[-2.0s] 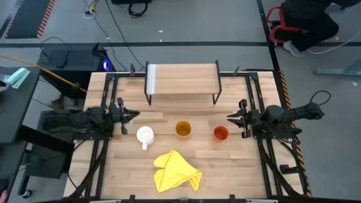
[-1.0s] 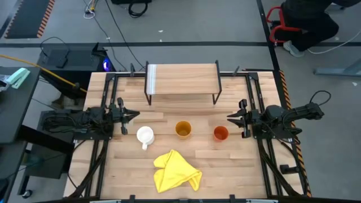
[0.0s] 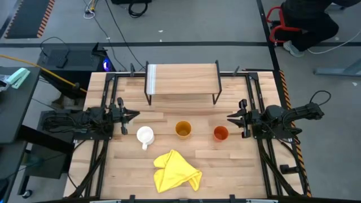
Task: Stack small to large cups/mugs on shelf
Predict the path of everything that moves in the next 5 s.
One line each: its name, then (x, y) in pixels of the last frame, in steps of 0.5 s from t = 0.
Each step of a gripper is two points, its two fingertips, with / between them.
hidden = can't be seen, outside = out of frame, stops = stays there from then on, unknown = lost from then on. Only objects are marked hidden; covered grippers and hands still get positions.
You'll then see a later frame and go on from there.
robot's left gripper: (139, 112)/(140, 113) (133, 105)/(133, 105) (128, 109)/(128, 109) (127, 109)/(127, 110) (137, 113)/(137, 114) (140, 116)/(140, 117) (139, 118)/(139, 118) (136, 119)/(136, 119) (136, 123)/(136, 124) (136, 128)/(136, 128) (137, 132)/(138, 133)
robot's right gripper: (227, 119)/(227, 116) (233, 114)/(232, 111) (253, 107)/(251, 104) (224, 111)/(223, 107) (190, 114)/(189, 110) (170, 111)/(170, 108) (162, 118)/(162, 115) (159, 130)/(159, 127) (159, 135)/(159, 132) (156, 128)/(157, 126) (157, 129)/(157, 127)

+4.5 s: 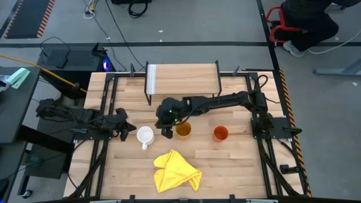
white mug: (146, 136) (147, 137) (148, 138) (149, 138) (149, 138) (151, 139) (152, 139) (154, 140) (155, 140) stops
robot's left gripper: (136, 128)/(136, 128) (137, 132)/(138, 133) (140, 133)/(140, 134) (141, 133)/(142, 134) (142, 133)/(142, 134) (143, 133)/(143, 134) (145, 134)/(145, 135) (146, 137)/(146, 138) (147, 137)/(147, 138) (148, 137)/(148, 138) (149, 135)/(149, 136)
robot's right gripper: (156, 128)/(157, 126) (157, 129)/(157, 127) (158, 131)/(159, 128) (159, 132)/(160, 129) (156, 132)/(156, 129) (158, 134)/(159, 131) (163, 135)/(163, 133) (166, 136)/(166, 134) (168, 138)/(168, 135) (167, 138)/(168, 135) (163, 135)/(163, 133)

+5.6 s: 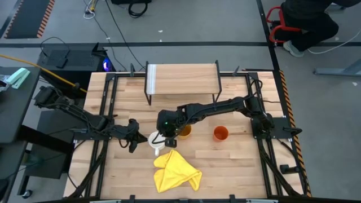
robot's right gripper: (162, 137)/(162, 134) (163, 138)/(163, 135) (163, 137)/(163, 135) (169, 141)/(170, 138) (172, 158)/(172, 155) (172, 167)/(173, 164) (170, 162)/(171, 159) (169, 164)/(169, 162) (164, 162)/(165, 159) (161, 159)/(162, 156) (159, 157)/(160, 154)

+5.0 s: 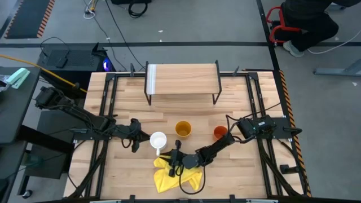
white mug: (159, 142) (159, 141) (159, 140) (159, 139) (159, 139) (159, 139) (158, 140) (160, 134) (163, 127) (168, 112) (172, 88)
robot's right gripper: (159, 157)/(160, 154) (156, 156)/(157, 154) (156, 153)/(156, 150) (156, 152)/(156, 151) (156, 152)/(156, 151) (156, 153)/(156, 153) (156, 155)/(156, 155) (156, 154)/(156, 154) (161, 145)/(161, 145) (166, 130)/(166, 130) (169, 101)/(169, 101)

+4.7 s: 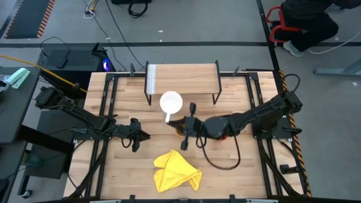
white mug: (171, 104) (172, 77) (166, 78) (159, 80) (159, 78) stops
robot's right gripper: (167, 121)/(167, 121) (167, 92)/(167, 92) (159, 92)/(159, 92) (156, 92)/(156, 92) (156, 88)/(156, 88) (156, 87)/(156, 87) (156, 89)/(157, 87) (157, 90)/(158, 88) (158, 92)/(159, 90) (167, 101)/(168, 98) (196, 109)/(198, 107)

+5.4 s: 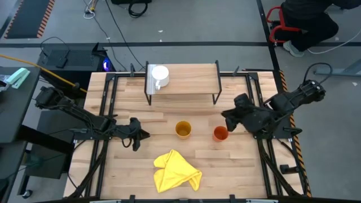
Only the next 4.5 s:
small red cup: (221, 134) (221, 134) (221, 134) (221, 134) (221, 134) (221, 134) (221, 134) (221, 133) (221, 125) (215, 107)
robot's left gripper: (150, 134)/(150, 136) (150, 133)/(150, 135) (150, 133)/(150, 135) (150, 133)/(150, 135) (150, 133)/(150, 134) (150, 133)/(150, 134) (150, 133)/(150, 134) (150, 133)/(150, 134) (150, 132)/(150, 134) (149, 125)/(150, 126)
robot's right gripper: (221, 114)/(222, 113) (226, 125)/(228, 123) (230, 131)/(232, 130) (228, 132)/(231, 131) (224, 129)/(227, 127) (225, 130)/(228, 129) (225, 131)/(227, 130) (225, 130)/(226, 130) (227, 123)/(227, 122) (225, 103)/(225, 103)

